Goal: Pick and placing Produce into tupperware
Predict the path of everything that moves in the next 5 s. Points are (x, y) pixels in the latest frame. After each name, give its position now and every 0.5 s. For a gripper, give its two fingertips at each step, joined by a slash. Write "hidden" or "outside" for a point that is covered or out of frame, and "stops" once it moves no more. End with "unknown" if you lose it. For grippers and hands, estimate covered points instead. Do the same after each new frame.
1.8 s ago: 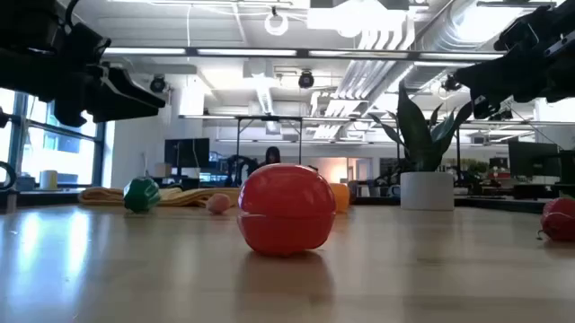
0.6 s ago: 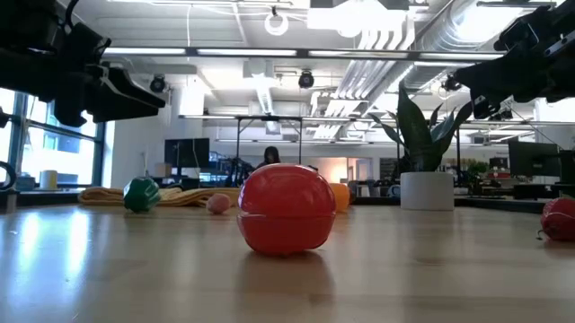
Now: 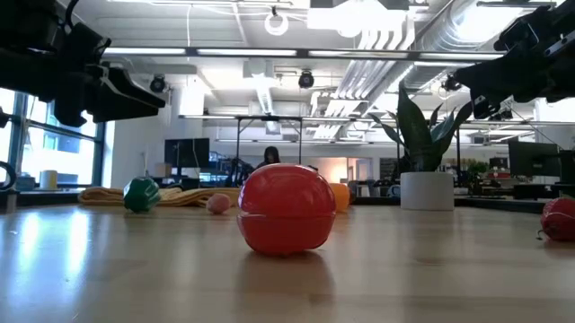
robot's left gripper: (165, 105)/(158, 113) (165, 104)/(158, 114) (165, 103)/(158, 113) (166, 100)/(160, 109) (166, 100)/(160, 109) (166, 100)/(160, 109) outside (168, 25)/(153, 10) outside (140, 22)/outside outside
robot's right gripper: (455, 79)/(455, 79) (455, 79)/(455, 79) (454, 72)/(454, 72) (454, 50)/(454, 50) (457, 32)/(457, 32) (457, 32)/(457, 32) (458, 29)/(458, 29) (458, 27)/(458, 27) (463, 22)/(463, 22) (427, 53)/(427, 53) (429, 58)/(429, 58)

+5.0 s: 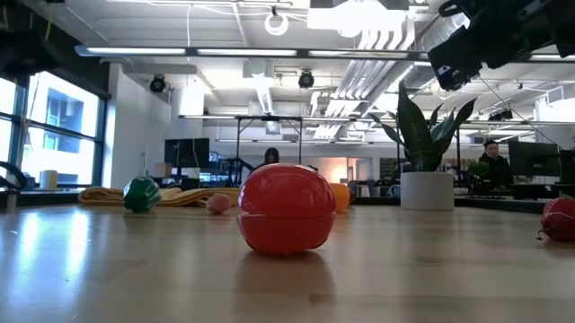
clear plastic tupperware container: hidden hidden hidden hidden (9, 190) (46, 189) (66, 188) (74, 189) (103, 189) (169, 190) (219, 191)
robot's left gripper: outside outside outside (10, 197)/outside (147, 209)/(103, 216) (239, 154)/(205, 160) (212, 139)/(175, 141) (160, 182)/(112, 186) (201, 191)/(153, 196) (256, 179)/(217, 186) (287, 200)/(255, 210)
robot's right gripper: (429, 58)/(429, 58) (426, 60)/(425, 60) (423, 70)/(423, 70) (423, 72)/(423, 72) (424, 73)/(424, 73) (424, 74)/(424, 74) (426, 79)/(426, 79) (428, 83)/(428, 83) stops

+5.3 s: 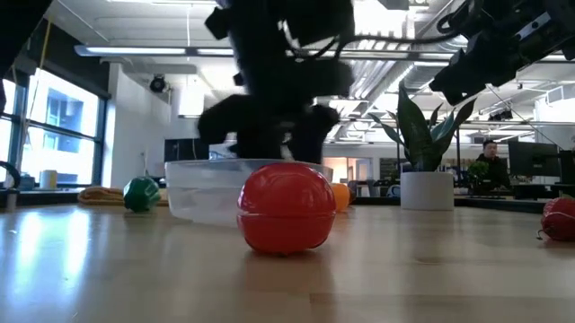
clear plastic tupperware container: (249, 192) (298, 194) stops
robot's left gripper: (320, 190)/(293, 203) (324, 172)/(319, 184) (309, 171)/(312, 184) (304, 163)/(307, 175) (309, 111)/(304, 119) (243, 56)/(231, 67) (184, 80)/(168, 90) (160, 71)/(145, 74) (154, 74)/(127, 74) (149, 80)/(145, 77) (144, 81)/(153, 78)
robot's right gripper: (430, 88)/(430, 88) (431, 89)/(431, 89) (431, 89)/(431, 89) (431, 89)/(431, 89) (431, 90)/(431, 90) (435, 86)/(435, 86) (437, 80)/(437, 80) (458, 62)/(458, 62) (464, 59)/(464, 59) stops

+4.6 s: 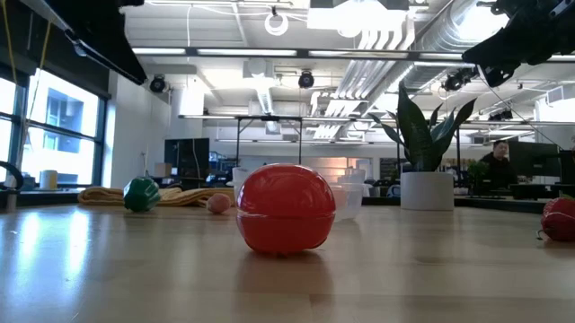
robot's left gripper: (141, 83)/(145, 81) (144, 82)/(153, 79) (190, 90)/(209, 84) (194, 124)/(221, 114) (141, 107)/(176, 106) (144, 126)/(179, 132) (151, 141)/(188, 146) (152, 140)/(186, 146) (161, 141)/(192, 146) (164, 142)/(194, 146) (142, 140)/(176, 147)

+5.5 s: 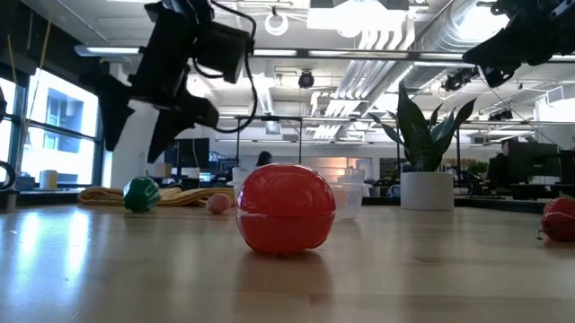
green toy vegetable: (141, 195) (148, 195) (151, 195) (154, 195) (159, 196) (161, 196) (160, 196) stops
robot's left gripper: (112, 153)/(149, 164) (128, 180)/(165, 186) (140, 200)/(176, 203) (145, 199)/(178, 203) (152, 200)/(184, 203) (157, 201)/(189, 202) (150, 200)/(179, 203) (151, 199)/(179, 203) (150, 206)/(172, 210) stops

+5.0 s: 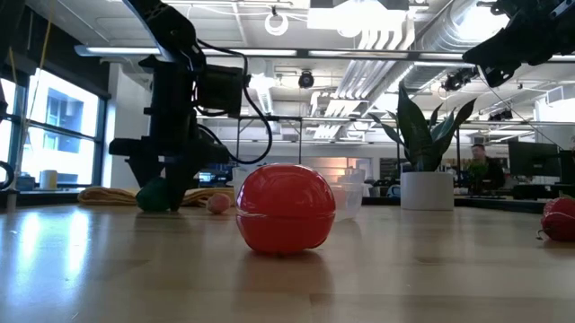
green toy vegetable: (155, 195) (155, 189) (202, 126) (257, 114) (283, 149) (286, 178) hidden hidden hidden hidden hidden
robot's left gripper: (151, 207)/(171, 211) (153, 198)/(172, 202) (209, 121)/(228, 119) (263, 127)/(281, 125) (287, 168)/(305, 169) (285, 189)/(302, 191) (281, 191)/(298, 194) (273, 190)/(292, 196) (277, 183)/(297, 187) (252, 125)/(260, 128) (212, 103)/(215, 106)

